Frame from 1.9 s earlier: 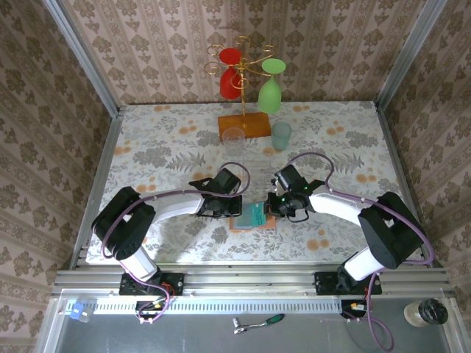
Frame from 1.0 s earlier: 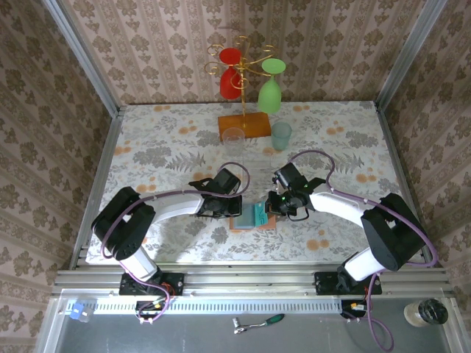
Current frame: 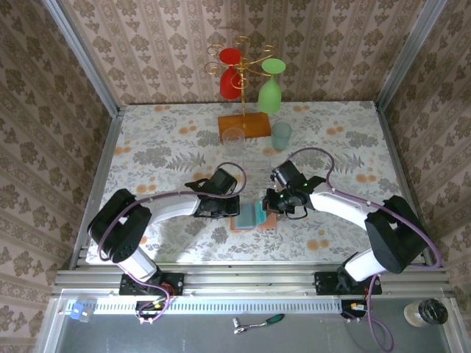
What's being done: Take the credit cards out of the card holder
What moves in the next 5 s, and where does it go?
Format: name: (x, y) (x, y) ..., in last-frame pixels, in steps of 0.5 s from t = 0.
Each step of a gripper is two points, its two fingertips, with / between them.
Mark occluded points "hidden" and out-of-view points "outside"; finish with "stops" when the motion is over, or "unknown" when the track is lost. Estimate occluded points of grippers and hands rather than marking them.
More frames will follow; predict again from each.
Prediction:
teal credit card: (261, 211) (261, 191) (259, 177) (259, 167) (259, 176) (258, 182) (256, 188) stops
robot's left gripper: (237, 211)/(237, 211) (226, 205)/(226, 205) (217, 200)/(218, 200) (215, 203)/(215, 202) (215, 202)/(215, 202) (214, 203)/(215, 203) (214, 203)/(215, 203) (216, 203)/(217, 203) (223, 205)/(224, 205) (228, 209)/(229, 209) (230, 214)/(230, 214)
robot's right gripper: (264, 208)/(265, 208) (262, 189)/(263, 189) (260, 172)/(260, 172) (259, 164)/(259, 164) (259, 172)/(259, 172) (258, 179)/(258, 179) (255, 185)/(255, 184) (254, 182)/(255, 177) (255, 181)/(257, 177) (258, 190)/(263, 189) (253, 204)/(258, 204)

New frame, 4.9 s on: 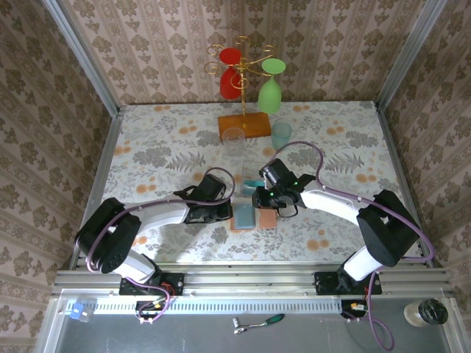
robot's left gripper: (230, 214)/(230, 214) (229, 216)/(229, 216) (232, 216)/(232, 216) (232, 217)/(232, 217) (232, 216)/(232, 216) (232, 216)/(232, 216) (231, 215)/(231, 215) (234, 210)/(237, 209) (237, 210)/(241, 208) (240, 211)/(243, 210) (242, 210)/(244, 209)
robot's right gripper: (254, 202)/(258, 203) (248, 204)/(254, 205) (248, 205)/(254, 206) (246, 207)/(254, 208) (243, 213)/(251, 214) (243, 214)/(250, 215) (248, 214)/(255, 215) stops

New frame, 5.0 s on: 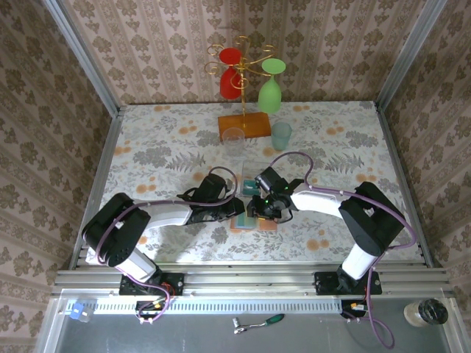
robot's left gripper: (242, 210)/(244, 209) (240, 210)/(244, 208) (244, 210)/(248, 208) (251, 205)/(254, 204) (259, 207)/(263, 205) (261, 203)/(269, 200) (242, 194)/(248, 190) (229, 208)/(233, 206) (232, 212)/(235, 211) stops
robot's right gripper: (249, 215)/(256, 216) (253, 215)/(259, 216) (253, 214)/(258, 215) (257, 205)/(262, 206) (267, 201)/(272, 203) (269, 201)/(274, 203) (264, 205)/(270, 207) (254, 209)/(260, 210) stops

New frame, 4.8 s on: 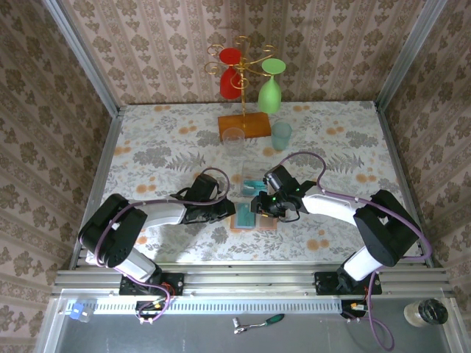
robot's left gripper: (233, 212)/(235, 211) (234, 212)/(234, 212) (233, 213)/(233, 213) (233, 213)/(233, 213) (233, 213)/(233, 213) (232, 213)/(232, 213) (240, 208)/(240, 208) (240, 212)/(240, 211) stops

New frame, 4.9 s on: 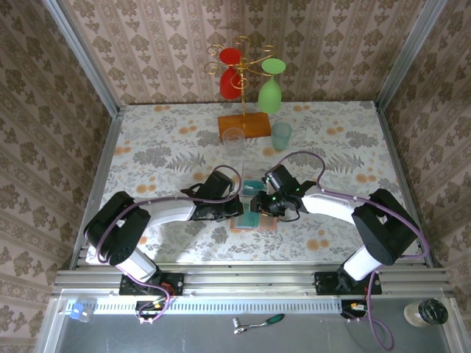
teal credit card: (250, 215) (250, 215) (250, 215) (252, 215) (255, 214) (258, 213) (260, 206) (261, 198) (258, 188) (256, 180) (257, 184)
robot's left gripper: (242, 211)/(242, 211) (241, 214)/(242, 214) (241, 214)/(242, 214) (242, 214)/(242, 214) (241, 214)/(242, 214) (241, 214)/(241, 214) (240, 212)/(240, 212) (233, 210)/(234, 210) (227, 210)/(228, 209) (225, 208)/(225, 208) (221, 209)/(222, 209)
robot's right gripper: (252, 209)/(257, 211) (255, 213)/(260, 214) (254, 213)/(258, 214) (254, 213)/(256, 213) (258, 211)/(259, 211) (261, 209)/(262, 210) (264, 208)/(264, 208) (264, 198)/(264, 198) (257, 183)/(257, 183) (255, 175)/(255, 175) (258, 179)/(258, 179)

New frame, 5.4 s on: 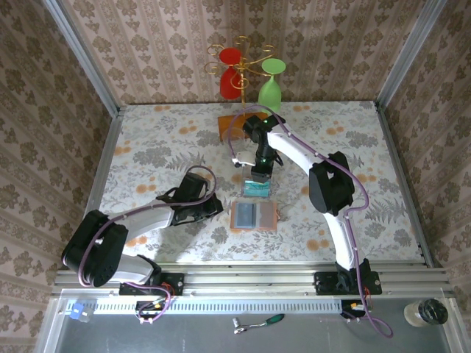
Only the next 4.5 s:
robot's left gripper: (221, 209)/(221, 208) (221, 209)/(222, 209) (225, 210)/(226, 209) (231, 210)/(231, 210) (233, 213)/(233, 213) stops
robot's right gripper: (259, 181)/(260, 179) (257, 178)/(258, 175) (255, 175)/(257, 173) (258, 194)/(261, 195) (251, 208)/(256, 209) (247, 210)/(254, 211) (244, 213)/(252, 215) (243, 214)/(250, 215) (244, 215)/(252, 216) (247, 215)/(255, 216)

